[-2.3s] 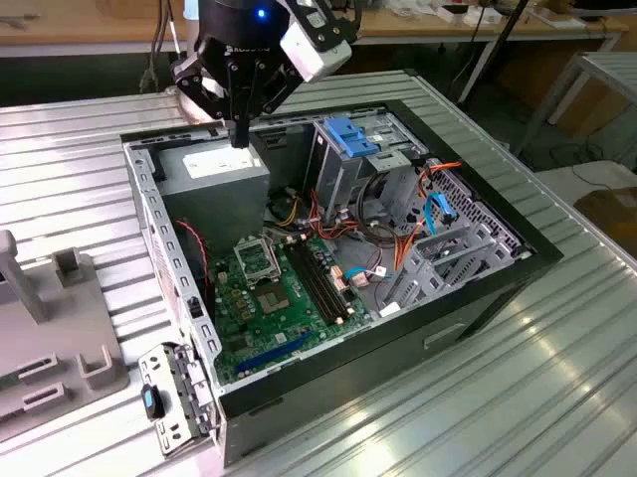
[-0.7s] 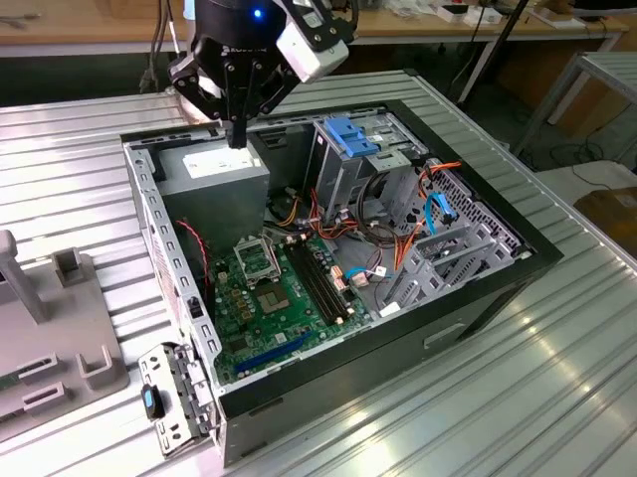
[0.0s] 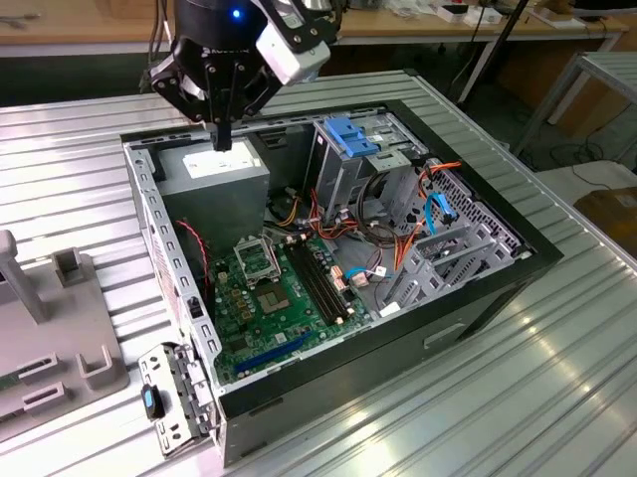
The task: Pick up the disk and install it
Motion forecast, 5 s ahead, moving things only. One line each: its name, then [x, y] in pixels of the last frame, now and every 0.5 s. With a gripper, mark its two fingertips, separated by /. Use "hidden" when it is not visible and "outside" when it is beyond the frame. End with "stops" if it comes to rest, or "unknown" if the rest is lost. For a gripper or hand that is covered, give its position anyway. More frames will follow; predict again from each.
gripper: [224, 146]/[224, 146] [218, 148]/[217, 148] [209, 149]/[209, 149] [198, 151]/[197, 151] [185, 154]/[184, 154] [170, 156]/[169, 156] [154, 159]/[153, 159] [137, 163]/[136, 163] [126, 165]/[126, 165] [112, 167]/[112, 167] [101, 169]/[100, 170]

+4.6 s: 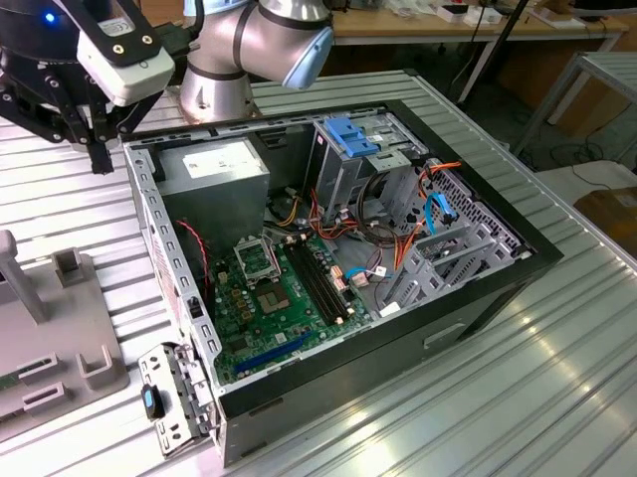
gripper: [110, 168]/[109, 168] [99, 170]/[99, 170] [89, 172]/[89, 172] [82, 173]/[81, 173] [70, 175]/[69, 175] [66, 176]/[65, 176] [56, 178]/[55, 178] [49, 179]/[48, 179] [45, 180]/[44, 180] [35, 182]/[35, 182] [17, 185]/[16, 185]

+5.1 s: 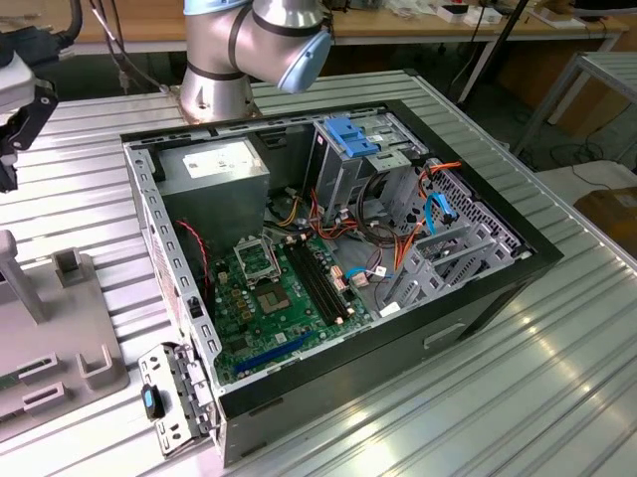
gripper: [13, 186]/[12, 186] outside outside outside outside outside outside outside outside outside outside

